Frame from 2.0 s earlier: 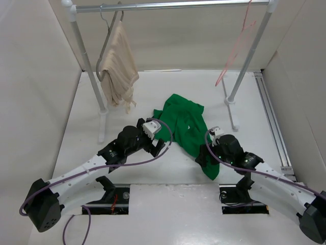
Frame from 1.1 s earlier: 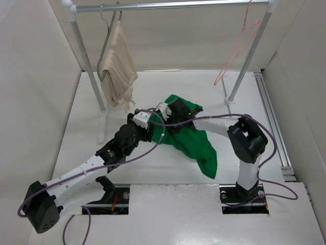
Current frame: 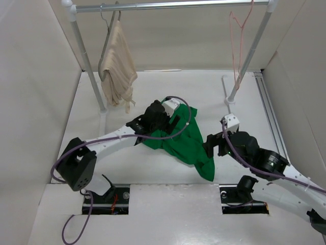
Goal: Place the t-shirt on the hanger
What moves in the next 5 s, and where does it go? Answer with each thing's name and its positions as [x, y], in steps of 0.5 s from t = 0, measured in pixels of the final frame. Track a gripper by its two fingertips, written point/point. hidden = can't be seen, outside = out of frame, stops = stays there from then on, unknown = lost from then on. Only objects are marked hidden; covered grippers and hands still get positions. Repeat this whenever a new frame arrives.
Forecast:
pink wire hanger: [238, 45] [238, 44] [241, 44] [241, 43] [241, 41] [240, 43] [241, 42] [233, 40] [230, 57] [220, 114] [218, 143]
robot's left gripper: [161, 114]/[173, 123] [163, 123]/[165, 125] [165, 120]/[172, 128] [164, 119]/[167, 131] [168, 124]/[168, 124] [170, 124]/[170, 124] [169, 125]/[169, 125] [170, 122]/[170, 122] [171, 121]/[171, 121] [166, 127]/[166, 127] [154, 142]/[154, 154]
robot's right gripper: [202, 143]/[220, 135] [215, 136]/[235, 131] [215, 136]/[234, 126] [219, 109]/[240, 93] [223, 73]/[248, 62] [244, 46]/[268, 34] [240, 59]/[251, 51] [246, 52]/[246, 52] [237, 74]/[237, 74] [229, 133]/[229, 133] [226, 157]/[226, 157]

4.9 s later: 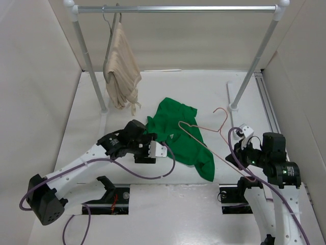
green t-shirt: [181, 136] [179, 136] [179, 136] [179, 136] [179, 136] [178, 136] [176, 134] [173, 132] stops
pink wire hanger: [218, 142] [219, 145] [216, 145] [214, 145] [211, 142] [209, 137] [196, 136] [194, 140] [196, 146] stops
robot's left gripper: [151, 144]/[151, 157] [159, 132]/[164, 142] [143, 132]/[150, 140] [147, 136]/[147, 136] [155, 128]/[155, 128] [165, 121]/[165, 121] [166, 119]/[166, 119] [159, 117]/[159, 117] [159, 114]/[159, 114] [165, 121]/[165, 121] [167, 123]/[167, 123]
robot's right gripper: [225, 157]/[225, 157] [227, 159]/[227, 159] [227, 159]/[227, 159] [221, 161]/[222, 161] [220, 158]/[220, 158] [219, 151]/[219, 151] [202, 151]/[202, 151] [199, 156]/[199, 156] [203, 163]/[203, 163] [201, 159]/[201, 159] [200, 158]/[201, 157]

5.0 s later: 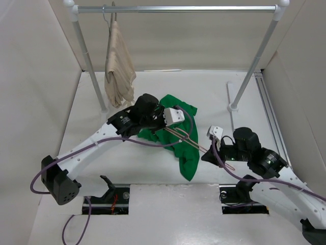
green t-shirt: [174, 131] [175, 131] [175, 131] [175, 130] [174, 131] [174, 131] [174, 130] [175, 131] [176, 131] [176, 132] [182, 133]
pink wire hanger: [196, 144] [188, 140] [183, 139] [182, 144] [181, 144] [181, 141] [176, 136] [172, 137] [171, 145] [171, 143] [176, 133]
robot's left gripper: [167, 123]/[167, 123] [173, 131]/[173, 132] [168, 124]/[169, 134] [148, 118]/[153, 135] [151, 114]/[152, 130] [154, 128]/[154, 129] [165, 130]/[165, 132] [161, 135]/[161, 135] [158, 140]/[158, 140] [155, 138]/[155, 138] [159, 129]/[159, 129]
robot's right gripper: [200, 158]/[201, 157] [192, 152]/[192, 151] [188, 150]/[188, 150] [188, 155]/[188, 155] [189, 157]/[189, 156] [189, 155]/[189, 155] [183, 145]/[183, 145] [186, 149]/[193, 131] [183, 125]/[192, 111] [176, 137]/[176, 137] [214, 134]/[214, 134]

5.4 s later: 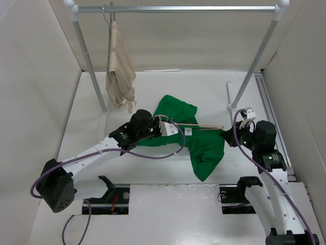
green t-shirt: [186, 135] [189, 132] [190, 130] [187, 132] [186, 133] [189, 134] [196, 133] [186, 101] [146, 77] [137, 71] [141, 79]
pink wire hanger: [181, 124] [181, 125] [178, 131] [179, 133] [179, 133] [190, 132] [200, 115] [180, 73] [144, 47] [134, 41] [136, 45]
robot's left gripper: [161, 124]/[161, 124] [163, 124]/[163, 124] [164, 127]/[164, 127] [167, 127]/[167, 127] [166, 128]/[166, 128] [165, 127]/[165, 127] [170, 106]/[174, 125] [148, 97]/[163, 115] [129, 104]/[147, 120] [126, 108]/[145, 123] [127, 108]/[146, 123]
robot's right gripper: [223, 133]/[223, 133] [227, 126]/[227, 126] [212, 123]/[212, 123] [202, 131]/[209, 116] [182, 146]/[185, 135] [196, 135]/[197, 135] [206, 129]/[206, 129] [196, 80]/[197, 80] [147, 48]/[147, 48] [139, 45]/[139, 45] [133, 59]/[147, 51]

